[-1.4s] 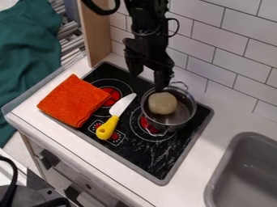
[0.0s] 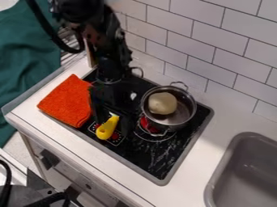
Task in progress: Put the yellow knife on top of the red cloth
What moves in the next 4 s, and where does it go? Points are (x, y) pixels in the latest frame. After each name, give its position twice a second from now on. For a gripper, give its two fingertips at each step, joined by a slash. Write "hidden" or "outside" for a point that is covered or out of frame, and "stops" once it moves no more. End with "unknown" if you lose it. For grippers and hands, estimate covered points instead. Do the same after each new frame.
yellow-handled toy knife: (115, 116) (115, 117) (117, 117) (109, 99) (94, 96) (77, 95) (70, 102) stops
black robot gripper: (99, 123)/(125, 136) (99, 127)/(119, 137) (102, 128)/(117, 137) (93, 111)/(109, 119) (78, 108)/(93, 116) (61, 108)/(75, 117) (48, 109)/(65, 121) (51, 90)/(74, 105) (79, 81)/(108, 97)

